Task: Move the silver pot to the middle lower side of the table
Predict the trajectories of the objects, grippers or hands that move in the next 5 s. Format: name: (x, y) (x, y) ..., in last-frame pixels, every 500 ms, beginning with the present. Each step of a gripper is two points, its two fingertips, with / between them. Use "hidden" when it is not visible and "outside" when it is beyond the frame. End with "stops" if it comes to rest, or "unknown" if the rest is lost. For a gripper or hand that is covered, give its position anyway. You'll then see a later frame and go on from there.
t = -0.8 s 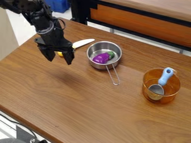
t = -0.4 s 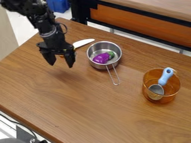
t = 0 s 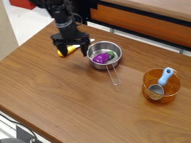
silver pot with wire handle: (105, 56) (105, 56) (105, 56) (105, 56) (104, 56) (104, 62) (97, 67) (88, 86) (86, 98) (92, 101) (90, 106)
purple toy eggplant: (103, 58) (103, 58) (103, 58) (103, 57) (102, 57) (102, 63) (95, 68) (86, 89) (85, 102) (93, 104) (91, 109)
black robot gripper: (65, 56)/(85, 56) (71, 57)/(91, 56) (75, 60)/(95, 58) (76, 64)/(94, 62) (85, 63)/(90, 62) (86, 66)/(90, 65) (77, 73)/(81, 72) (67, 96)/(72, 94) (64, 111)/(70, 108) (71, 114)/(77, 112) (63, 111)/(81, 105)

